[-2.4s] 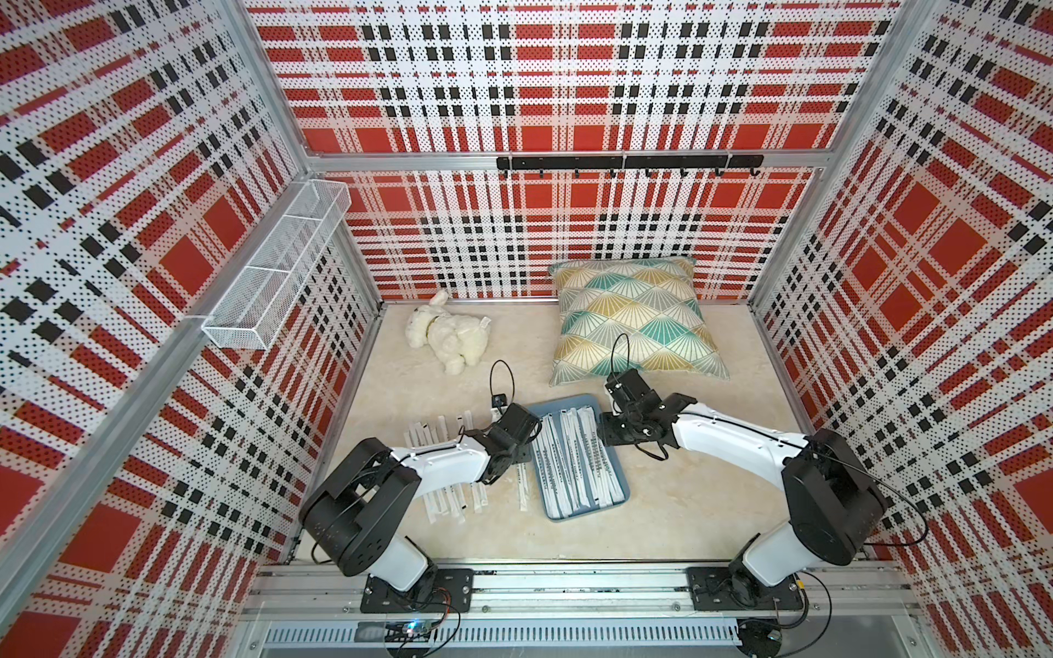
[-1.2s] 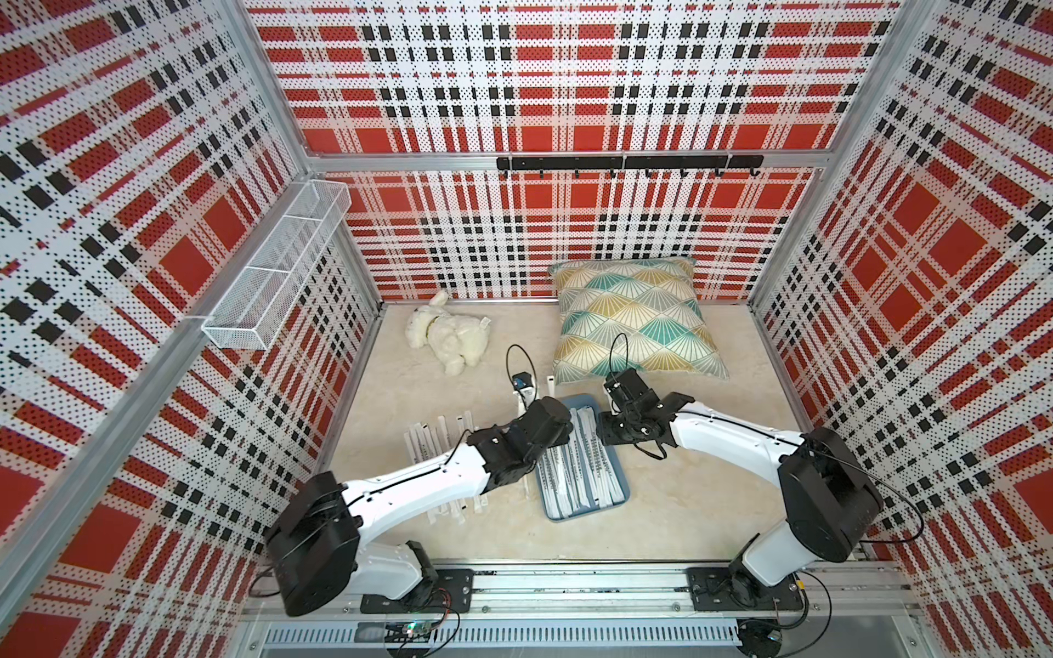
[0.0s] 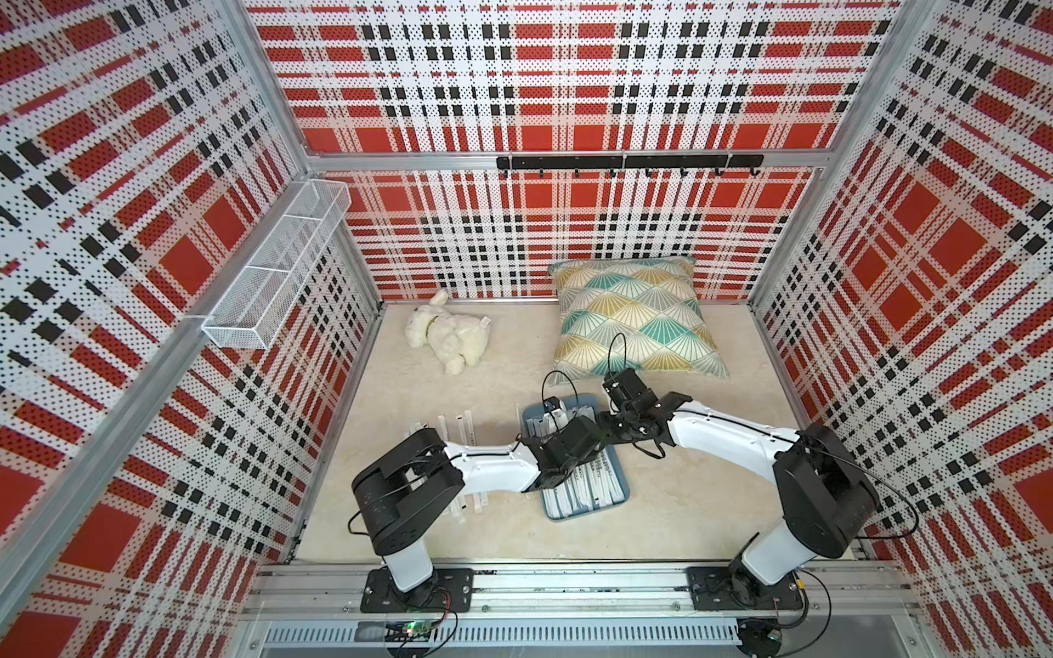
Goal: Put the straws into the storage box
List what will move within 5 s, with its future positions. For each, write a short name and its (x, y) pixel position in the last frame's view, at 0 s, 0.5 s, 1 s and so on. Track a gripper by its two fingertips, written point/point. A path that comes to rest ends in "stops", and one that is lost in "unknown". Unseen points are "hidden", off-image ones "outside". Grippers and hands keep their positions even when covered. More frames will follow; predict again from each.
white wrapped straw: (523, 452) (523, 452) (523, 452) (523, 452) (523, 452) (523, 452) (523, 452) (540, 455) (556, 458) (573, 461) (573, 461)
robot's left gripper: (575, 443)/(585, 439) (520, 411)/(539, 402) (475, 435)/(494, 427) (479, 439)/(497, 431) (482, 441)/(500, 435) (506, 442)/(524, 439) (506, 446)/(522, 444) (499, 444)/(500, 444) (564, 423)/(565, 423) (561, 445)/(562, 445) (558, 449)/(566, 445)
robot's right gripper: (596, 432)/(609, 431) (593, 428)/(600, 427) (591, 434)/(599, 433) (584, 436)/(591, 435) (576, 428)/(587, 426) (588, 425)/(600, 424) (591, 423)/(603, 421) (594, 419)/(605, 418) (608, 416)/(619, 415) stops

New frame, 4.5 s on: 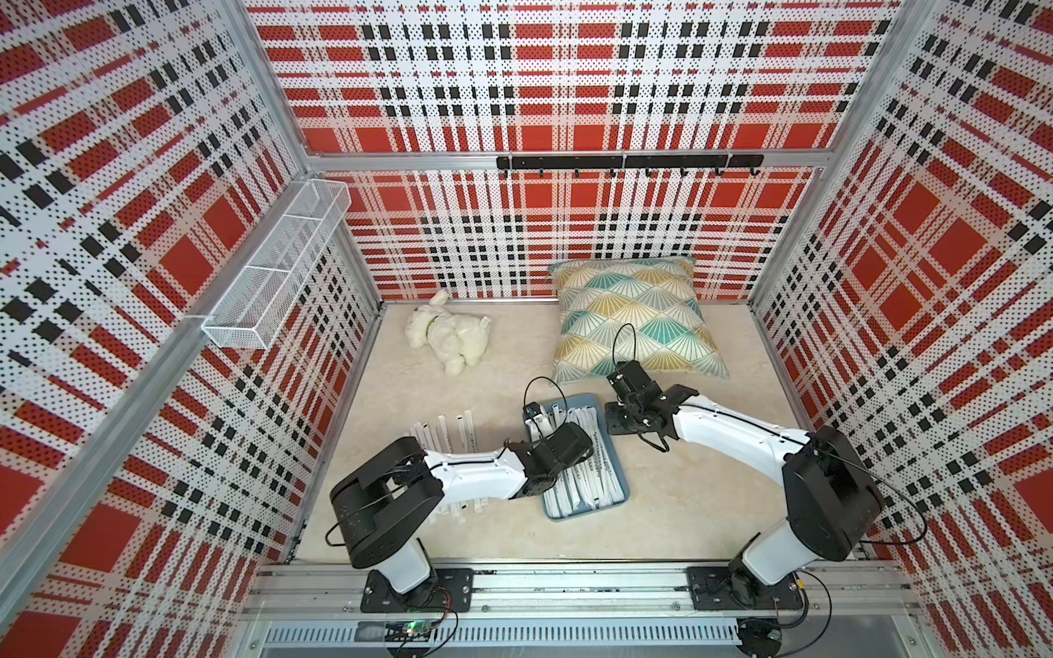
blue storage box: (574, 457) (575, 457) (575, 457) (581, 457) (592, 457) stops
white wrapped straw: (477, 459) (477, 459) (477, 459) (477, 459) (477, 459) (477, 459) (478, 458) (519, 454) (587, 449) (599, 457) (598, 460)
robot's left gripper: (561, 445)/(562, 445) (558, 449)/(566, 445) (522, 413)/(541, 405) (465, 416)/(486, 406) (459, 428)/(482, 416) (464, 452)/(477, 447) (468, 454)/(476, 451) (506, 428)/(507, 428) (590, 441)/(591, 441) (607, 444)/(608, 444) (595, 449)/(603, 448)
robot's right gripper: (609, 421)/(620, 420) (608, 420)/(619, 419) (608, 425)/(623, 424) (606, 437)/(616, 436) (629, 452)/(639, 454) (613, 429)/(629, 431) (611, 430)/(626, 431) (612, 428)/(627, 430) stops

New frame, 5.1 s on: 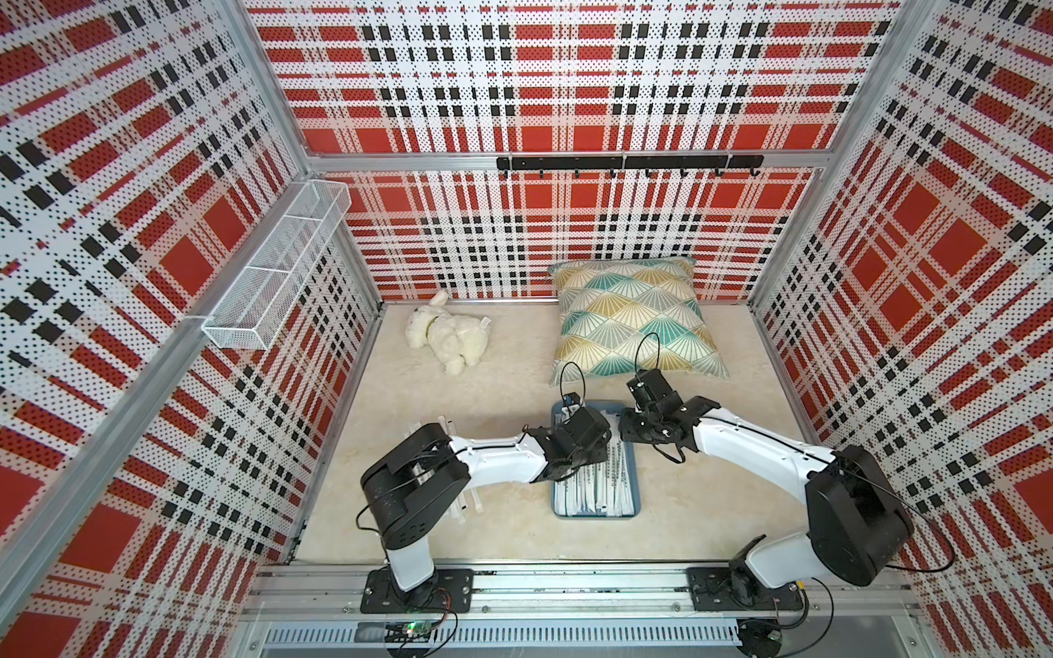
white wrapped straw: (466, 466) (466, 466) (465, 465) (464, 464) (507, 435) (584, 449) (601, 461) stops
robot's left gripper: (591, 446)/(602, 443) (490, 441)/(507, 433) (459, 452)/(471, 445) (455, 458)/(465, 453) (489, 433)/(490, 433) (590, 437)/(591, 437) (592, 450)/(594, 450) (586, 444)/(596, 443) (527, 422)/(536, 420) (511, 428)/(519, 425) (506, 427)/(514, 424)
robot's right gripper: (619, 427)/(633, 428) (605, 424)/(618, 424) (595, 432)/(608, 431) (594, 433)/(607, 432) (628, 423)/(642, 424) (654, 435)/(676, 440) (633, 436)/(647, 438) (621, 436)/(629, 438) (612, 446)/(623, 449) stops

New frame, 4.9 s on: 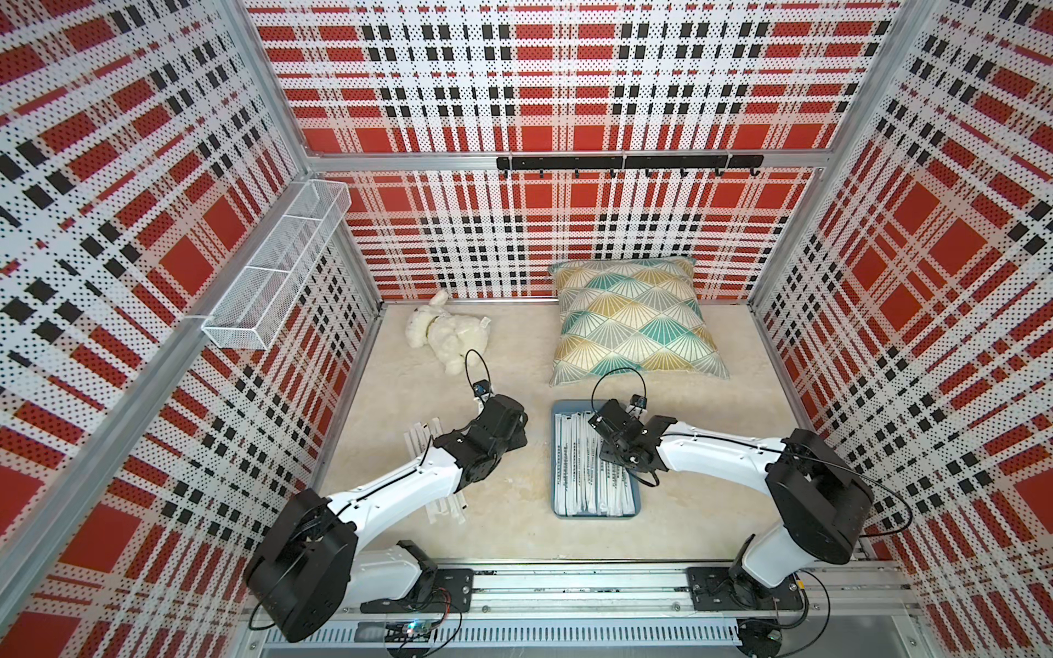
white wrapped straw: (451, 469) (451, 469) (451, 469) (451, 469) (451, 469) (451, 469) (451, 469) (453, 468) (465, 461) (467, 461) (480, 454)
robot's left gripper: (506, 427)/(514, 424) (505, 430)/(512, 427) (503, 429)/(509, 427) (502, 430)/(508, 428) (498, 430)/(504, 428) (472, 430)/(484, 424) (439, 453)/(452, 445) (446, 458)/(450, 456) (472, 444)/(473, 444) (465, 455)/(475, 451) (478, 450)/(479, 450)
robot's right gripper: (609, 448)/(627, 454) (591, 444)/(606, 447) (595, 446)/(613, 447) (579, 451)/(593, 450) (587, 456)/(599, 456) (582, 447)/(595, 446) (580, 439)/(587, 439) stops

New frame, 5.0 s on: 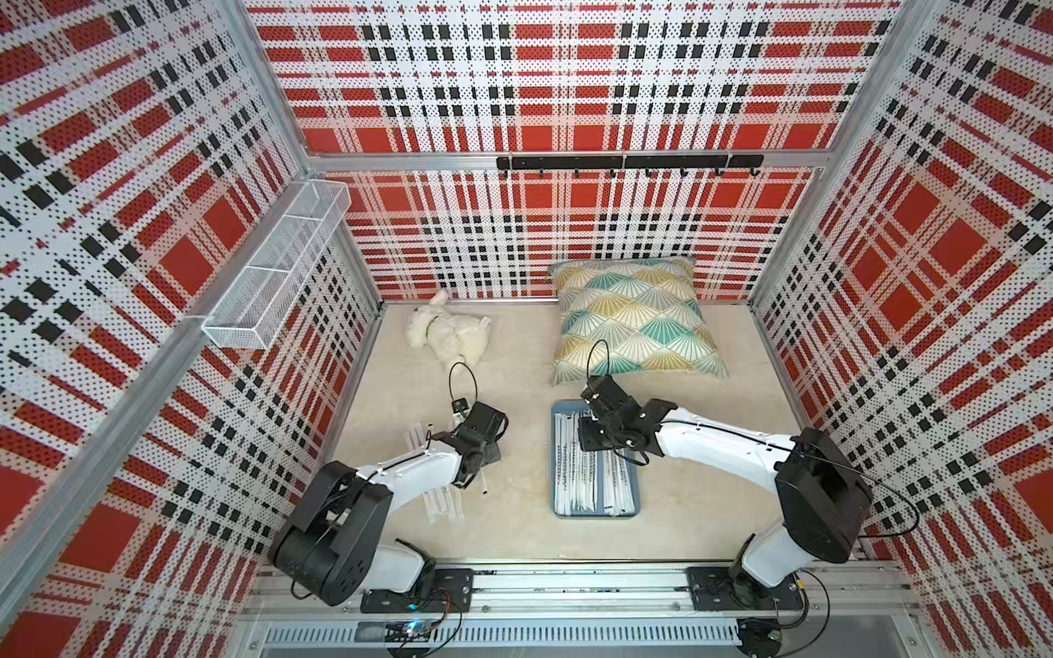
white wrapped straw: (480, 454) (596, 421) (596, 438) (597, 454) (597, 462) stops
white wrapped straw: (421, 475) (421, 475) (421, 475) (421, 475) (421, 475) (422, 475) (433, 474) (485, 470) (514, 473) stops
white wrapped straw: (431, 470) (431, 470) (431, 470) (431, 470) (431, 470) (431, 470) (443, 470) (492, 468) (522, 472) stops
white wrapped straw: (441, 472) (441, 472) (441, 472) (441, 472) (441, 472) (441, 472) (450, 472) (493, 474) (523, 483) stops
white wrapped straw: (456, 469) (456, 469) (456, 469) (456, 469) (456, 469) (456, 469) (463, 470) (497, 477) (522, 491) stops
robot's left gripper: (478, 450)/(479, 450) (592, 422)/(593, 421) (597, 455)/(598, 455) (597, 456)/(604, 454) (548, 436)/(566, 430) (400, 454)/(432, 423) (401, 473)/(430, 442) (481, 453)/(511, 431) (513, 441)/(546, 430) (504, 449)/(519, 450) (509, 455)/(523, 456)
robot's right gripper: (580, 436)/(587, 435) (619, 419)/(626, 420) (620, 423)/(627, 425) (619, 423)/(626, 424) (617, 425)/(626, 426) (602, 422)/(623, 423) (597, 421)/(620, 420) (597, 413)/(621, 413) (596, 414)/(620, 414) (594, 423)/(617, 423) (597, 422)/(620, 422)

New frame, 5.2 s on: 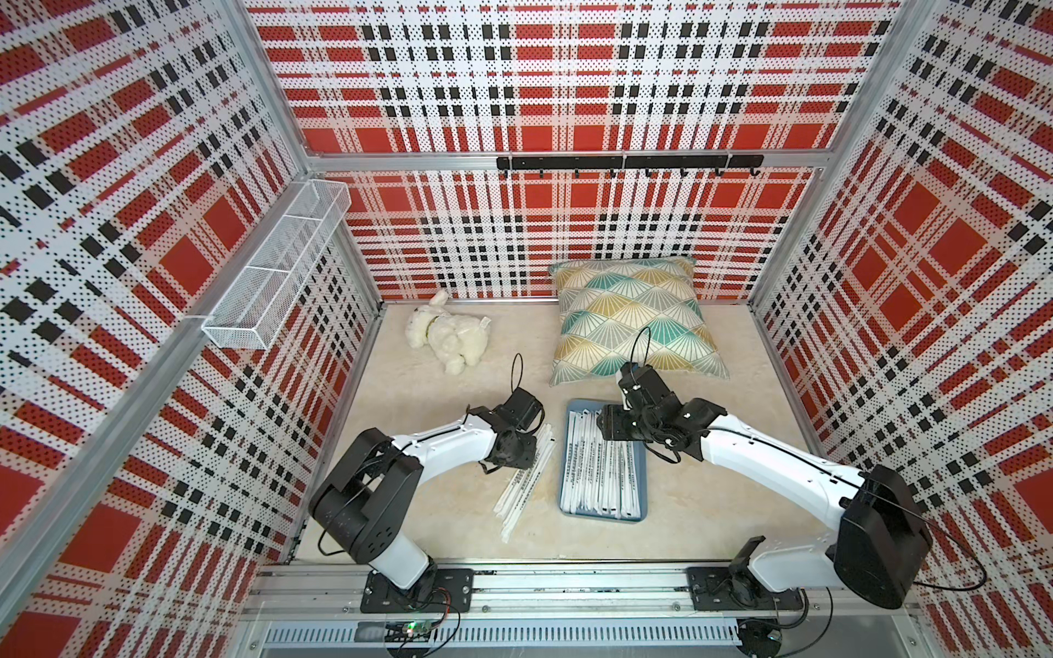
white wrapped straw: (518, 474) (524, 473) (520, 471) (512, 467) (510, 463) (570, 442) (581, 459) stops
robot's left gripper: (514, 457)/(527, 459) (513, 454)/(523, 455) (527, 456)/(540, 459) (518, 454)/(523, 455) (517, 451)/(518, 451) (579, 423)/(580, 423) (575, 448)/(576, 448) (566, 441)/(575, 440) (510, 457)/(528, 458) (515, 462)/(530, 465) (520, 455)/(537, 459)

